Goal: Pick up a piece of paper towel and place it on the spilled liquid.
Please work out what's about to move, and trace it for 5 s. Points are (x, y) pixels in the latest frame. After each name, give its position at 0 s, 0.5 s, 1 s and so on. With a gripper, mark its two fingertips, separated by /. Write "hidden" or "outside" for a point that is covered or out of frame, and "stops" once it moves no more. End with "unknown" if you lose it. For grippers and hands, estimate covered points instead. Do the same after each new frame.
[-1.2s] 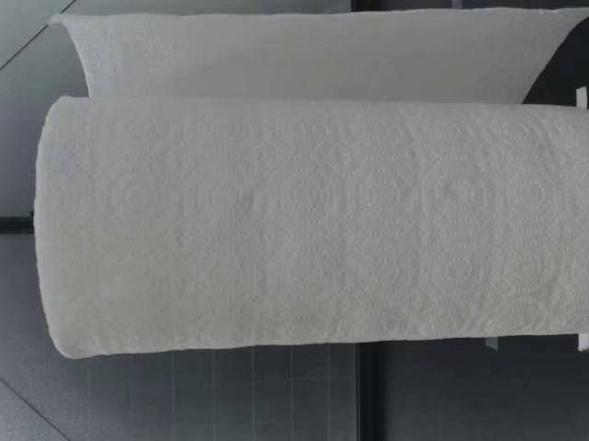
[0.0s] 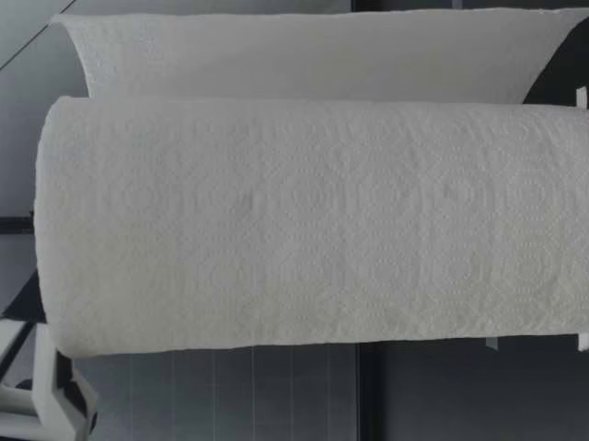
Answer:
white paper towel sheet: (311, 61) (312, 66) (312, 66) (312, 65) (311, 63) (309, 54) (341, 46) (383, 39) (442, 32) (433, 28) (422, 32)
right gripper: outside outside (249, 15)/(271, 8) (216, 38)/(237, 35) (206, 76)/(227, 74) (183, 59)/(201, 56) outside outside outside outside outside

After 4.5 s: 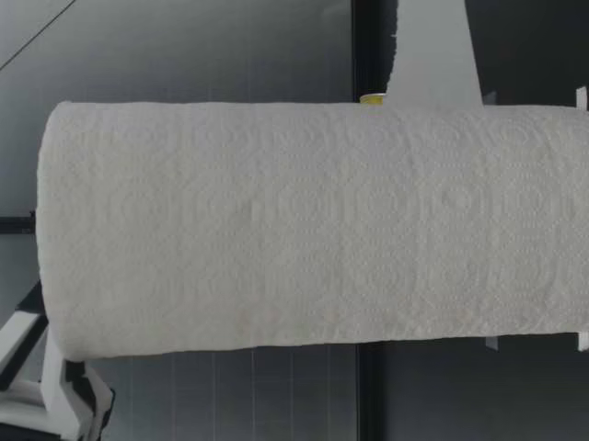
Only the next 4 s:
white paper towel sheet: (433, 28) (422, 32) (412, 37) (404, 41) (411, 46) (418, 51) (424, 54) (429, 56) (435, 58)
left gripper: (52, 269)/(73, 342) (53, 265)/(73, 338) (53, 261)/(74, 335) (53, 258)/(75, 332) (53, 257)/(75, 331) (53, 257)/(75, 330) (53, 260)/(74, 333) (53, 269)/(74, 341) (53, 278)/(74, 348)
right gripper: outside outside outside outside outside outside (205, 68)/(359, 54) (124, 53)/(303, 64) (43, 38)/(248, 74)

